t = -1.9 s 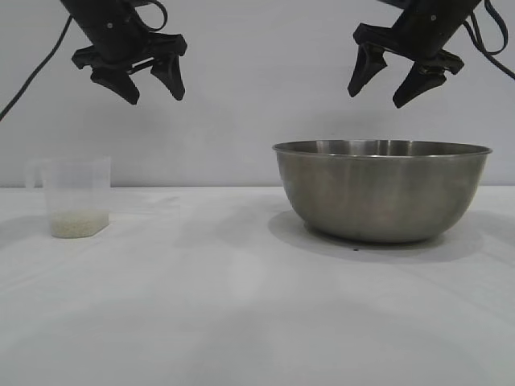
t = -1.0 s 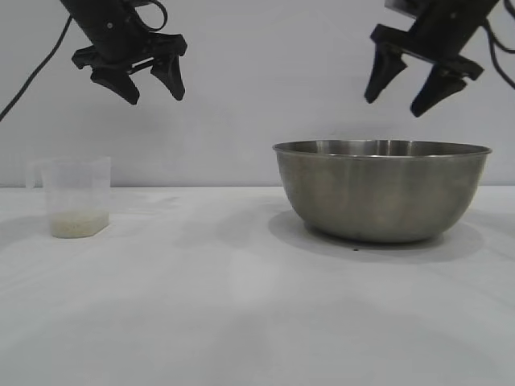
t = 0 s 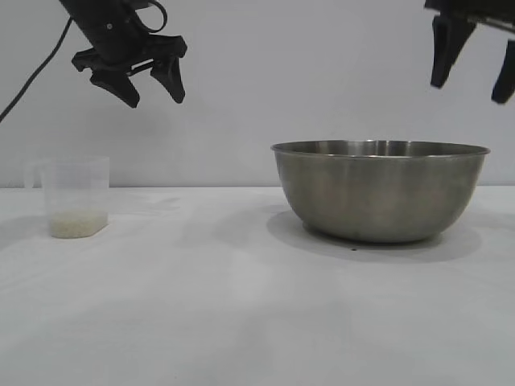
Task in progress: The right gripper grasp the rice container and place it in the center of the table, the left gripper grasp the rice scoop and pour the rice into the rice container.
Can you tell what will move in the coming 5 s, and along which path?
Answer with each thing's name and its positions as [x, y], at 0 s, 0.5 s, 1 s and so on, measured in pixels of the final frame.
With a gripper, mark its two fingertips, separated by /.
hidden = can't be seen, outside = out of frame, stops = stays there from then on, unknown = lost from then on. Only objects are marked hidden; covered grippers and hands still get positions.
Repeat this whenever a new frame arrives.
stainless steel bowl: [381, 191] [381, 191] [380, 191] [371, 192] [336, 193] [319, 193] stops
right gripper: [436, 86]/[498, 102] [439, 145]/[494, 160] [453, 176]/[480, 186] [448, 173]/[461, 177] [404, 170]/[434, 182] [382, 152]/[449, 171] [428, 119]/[493, 128] outside outside outside outside

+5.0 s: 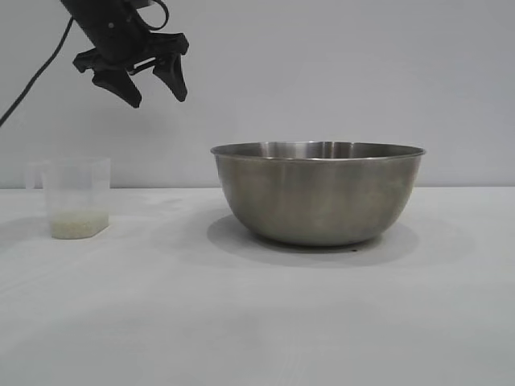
left gripper: [137, 107]/[183, 101] [138, 78]/[183, 71] [95, 49]/[148, 40] [48, 43]/[108, 40] [19, 37]/[84, 33] [4, 90]/[50, 88] [18, 149]/[31, 144] [1, 208]/[3, 202] [22, 204]/[27, 190] [39, 199]/[46, 181] [54, 195]/[61, 183]

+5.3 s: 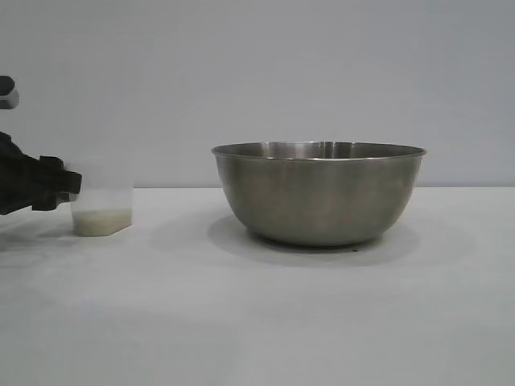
clear plastic measuring cup: [97, 197] [99, 195] [132, 133] [207, 73] [256, 83] [274, 103] [279, 99] [281, 72] [208, 70] [148, 107] [115, 148]
left gripper: [74, 190]/[80, 183] [98, 174]/[100, 171] [125, 116]/[131, 106] [201, 50]/[210, 41] [270, 53]/[278, 45] [306, 75]/[312, 66] [313, 71]/[321, 63] [308, 41]/[313, 31] [231, 48]/[236, 41] [161, 77]/[164, 70] [127, 121]/[130, 114]

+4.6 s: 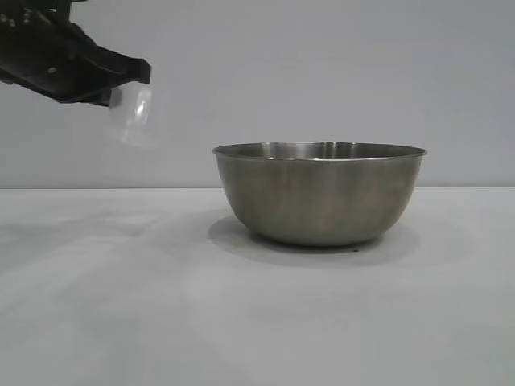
clear plastic measuring cup: [134, 108] [110, 157] [105, 190] [111, 200] stops
left gripper: [147, 76]/[150, 68] [122, 133]/[125, 126] [110, 175]/[113, 169] [89, 201]/[99, 188] [62, 140]/[71, 116] outside outside outside outside outside outside

